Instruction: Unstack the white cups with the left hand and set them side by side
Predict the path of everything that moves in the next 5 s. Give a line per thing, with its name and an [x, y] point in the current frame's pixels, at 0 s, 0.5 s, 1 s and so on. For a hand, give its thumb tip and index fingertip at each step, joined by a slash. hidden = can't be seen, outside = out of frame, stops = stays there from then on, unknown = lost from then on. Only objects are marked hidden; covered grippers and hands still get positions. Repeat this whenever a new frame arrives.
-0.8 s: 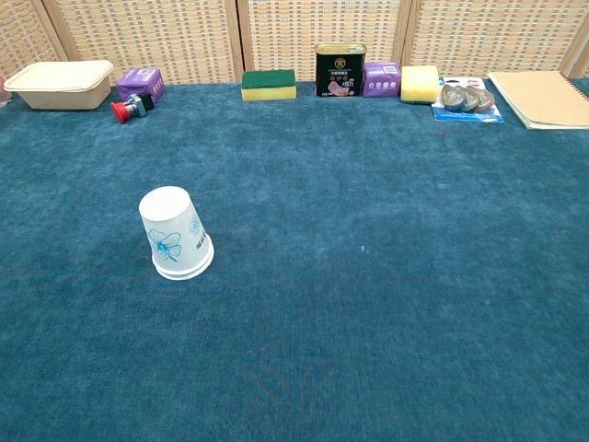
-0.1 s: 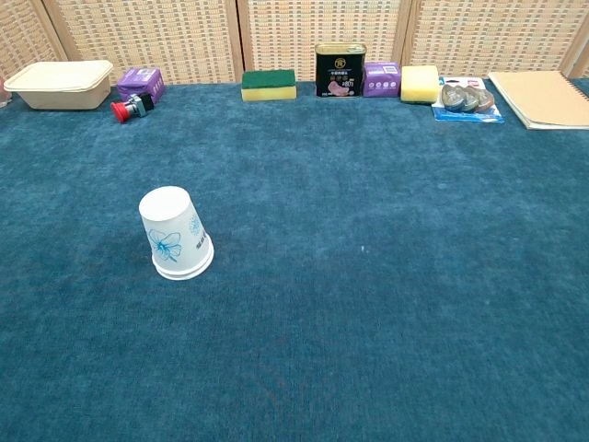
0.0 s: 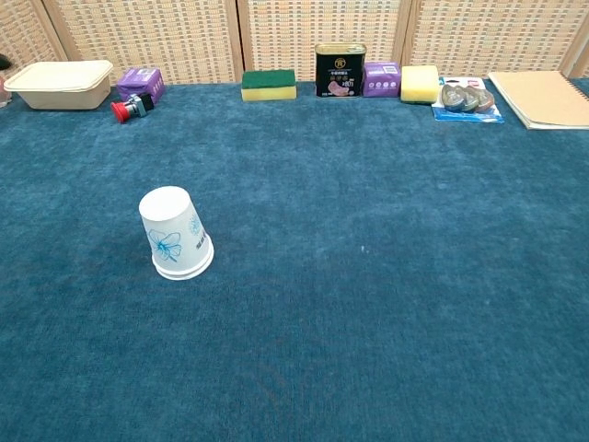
white paper cup with blue flower: [176, 231] [176, 231] [176, 231] [176, 231] [176, 231] [174, 233] [159, 195] [118, 134] [91, 158] [100, 205] [114, 219]
left robot hand: [0, 180]/[10, 64] [89, 217]/[157, 127] [145, 230]/[194, 171] [144, 229]/[188, 175] [148, 228]/[189, 180] [148, 227]/[179, 189] [129, 189]/[161, 147] [77, 123]/[113, 77] [51, 147]/[85, 104] [68, 197]/[99, 158] [87, 213]/[116, 175]

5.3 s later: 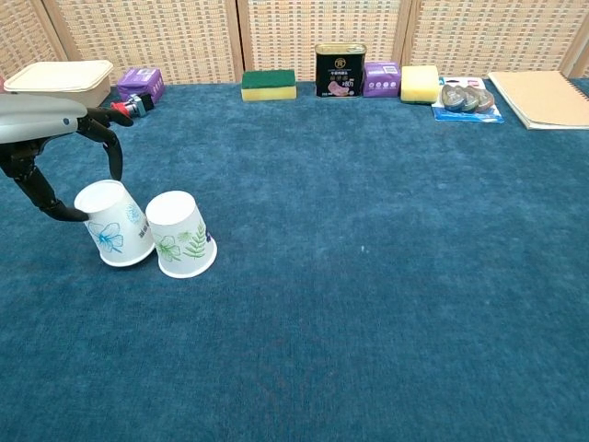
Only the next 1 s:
left robot hand: [87, 217]/[117, 180] [88, 215]/[133, 158] [24, 192]/[79, 75]

